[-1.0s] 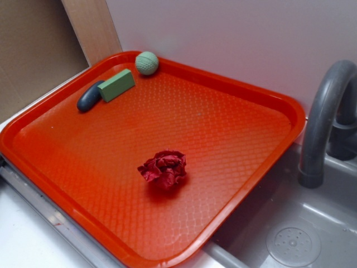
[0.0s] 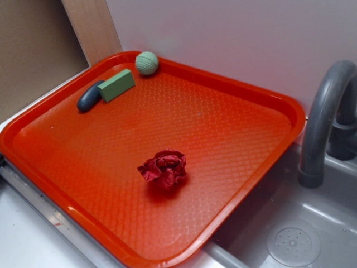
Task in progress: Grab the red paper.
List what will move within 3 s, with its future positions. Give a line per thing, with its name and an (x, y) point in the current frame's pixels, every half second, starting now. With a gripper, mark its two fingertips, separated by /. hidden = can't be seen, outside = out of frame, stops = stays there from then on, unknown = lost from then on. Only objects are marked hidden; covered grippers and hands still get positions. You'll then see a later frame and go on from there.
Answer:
crumpled red paper: (163, 169) (163, 169) (163, 169) (163, 169) (149, 154) (132, 136) (121, 125)
robot's right gripper: outside (91, 39)/(83, 80) (144, 113)/(131, 153) (161, 145)/(150, 182) (179, 155)/(172, 189) (173, 161)/(171, 189) (91, 92)/(101, 107)

